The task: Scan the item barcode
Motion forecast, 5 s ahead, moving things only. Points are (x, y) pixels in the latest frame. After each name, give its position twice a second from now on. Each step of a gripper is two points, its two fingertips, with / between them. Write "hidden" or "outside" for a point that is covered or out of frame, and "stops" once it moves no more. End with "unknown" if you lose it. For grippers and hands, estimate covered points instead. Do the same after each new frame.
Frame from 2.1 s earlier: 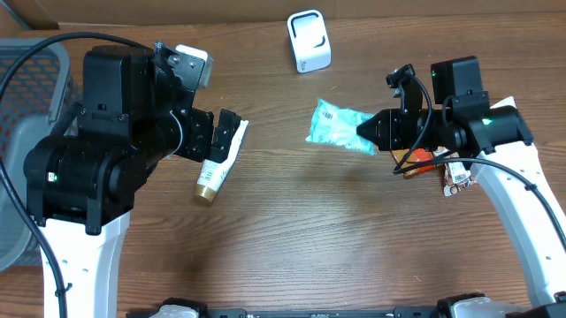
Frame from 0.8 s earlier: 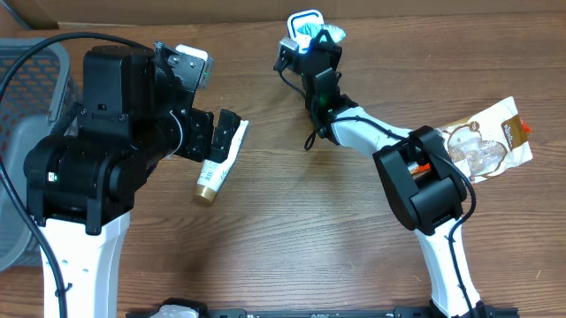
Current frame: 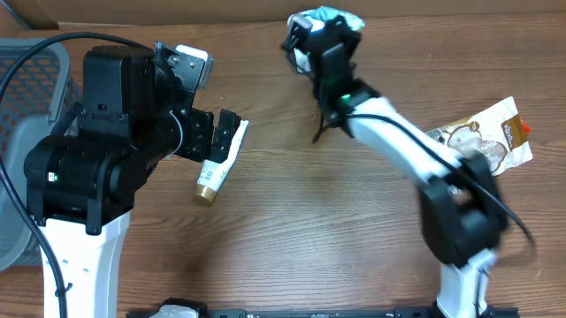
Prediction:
teal wipes packet: (333, 19) (391, 73) (442, 123) (468, 158) (476, 169) stops
white tube with gold cap: (219, 159) (219, 159) (219, 159) (219, 159) (219, 159) (219, 159) (219, 159) (222, 162) (240, 166) (281, 163) (279, 163)
white and brown snack pouch: (478, 146) (478, 146) (479, 147) (479, 153) (489, 166) stops
robot's right gripper: (345, 22)/(345, 22) (386, 102)/(386, 102) (472, 133)/(472, 133) (477, 157)/(492, 174) (435, 81)/(469, 100) (279, 94)/(308, 102) (222, 140)/(250, 145) (217, 150)/(233, 152) (245, 166)/(249, 166) (306, 155)/(325, 160) (274, 163)/(303, 167)

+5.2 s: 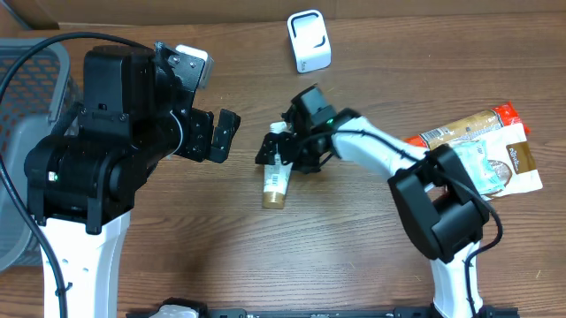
white tube with gold cap: (279, 163) (272, 166) (272, 166) (269, 171) (265, 176) (267, 176) (268, 175) (276, 163) (278, 160) (281, 161) (284, 162)
robot's right gripper: (257, 162)/(288, 166) (265, 169)/(279, 171) (278, 168)/(298, 171) (248, 181)/(270, 177) (241, 193)/(261, 186) (230, 193)/(252, 183) (257, 213)/(281, 203) (303, 148)/(327, 147) (280, 154)/(302, 155) (260, 182)/(273, 185) (279, 187)/(280, 188)

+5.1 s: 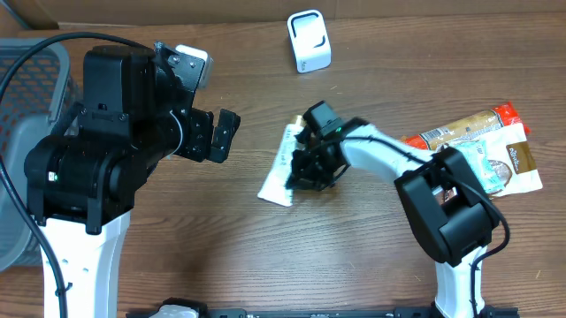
white tube with gold cap: (285, 163) (298, 154) (297, 153) (278, 155) (287, 157) (314, 158) (314, 158) (314, 158) (314, 158) (313, 160) (311, 141)
robot's right gripper: (290, 188)/(291, 188) (305, 178)/(317, 175) (290, 160)/(309, 162) (277, 174)/(281, 176) (291, 178)/(291, 178) (323, 171)/(332, 167) (322, 148)/(346, 144) (306, 162)/(334, 162) (311, 161)/(324, 164) (312, 161)/(313, 161) (311, 140)/(311, 140)

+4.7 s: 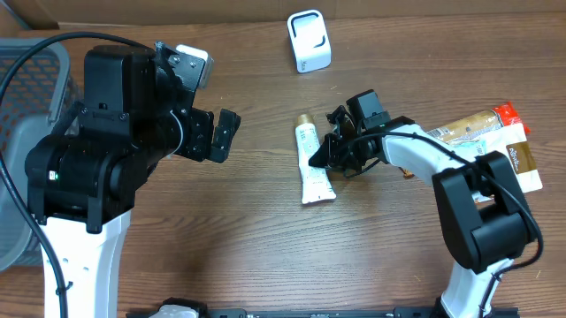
teal wipes packet: (476, 169) (476, 169) (476, 169) (476, 169) (476, 169) (476, 169) (476, 169) (478, 171) (480, 174) (482, 176) (485, 178)
white tube with gold cap: (313, 161) (312, 129) (325, 81) (337, 33) (338, 17) (332, 25) (330, 26) (369, 71) (423, 132) (448, 161) (448, 162)
white and brown snack pouch: (489, 166) (489, 166) (489, 166) (489, 166) (489, 166) (489, 166) (489, 166) (490, 168) (490, 172) (492, 174) (494, 177)
robot's right gripper: (311, 163)/(312, 163) (313, 140)/(313, 140) (342, 84)/(343, 84) (349, 13)/(349, 13) (340, 26)/(340, 25) (339, 31)/(340, 31) (337, 52)/(337, 52) (451, 86)/(451, 86) (450, 134)/(455, 139) (430, 127)/(462, 152) (448, 108)/(497, 127)

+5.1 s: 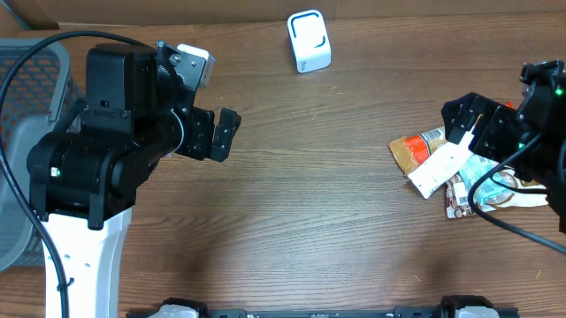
robot's left gripper: (180, 103)/(235, 121) (180, 103)/(235, 121) (180, 103)/(235, 121) (180, 103)/(235, 121) (180, 103)/(235, 121) (180, 103)/(235, 121) (176, 119)/(231, 137) (168, 135)/(222, 149) (180, 173)/(228, 184) (185, 182)/(231, 193) (185, 182)/(231, 193)
robot's right gripper: (451, 111)/(501, 129) (479, 125)/(535, 139) (452, 151)/(499, 155) (423, 177)/(464, 178) stops

